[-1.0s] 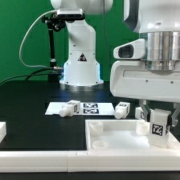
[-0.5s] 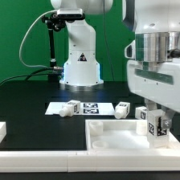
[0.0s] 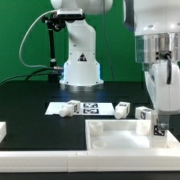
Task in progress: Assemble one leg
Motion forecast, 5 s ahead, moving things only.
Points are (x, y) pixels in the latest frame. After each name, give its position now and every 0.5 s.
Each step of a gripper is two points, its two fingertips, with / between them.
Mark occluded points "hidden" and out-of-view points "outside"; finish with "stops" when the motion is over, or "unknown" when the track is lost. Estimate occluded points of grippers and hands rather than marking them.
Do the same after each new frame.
gripper: (160, 122)/(163, 128) (156, 122)/outside (146, 125)/outside (153, 125)/(168, 127) (154, 125)/(162, 128) (162, 125)/(161, 129) (153, 123)/(159, 131) (144, 122)/(167, 130) (147, 123)/(171, 127) (153, 123)/(164, 127) (158, 123)/(158, 128)

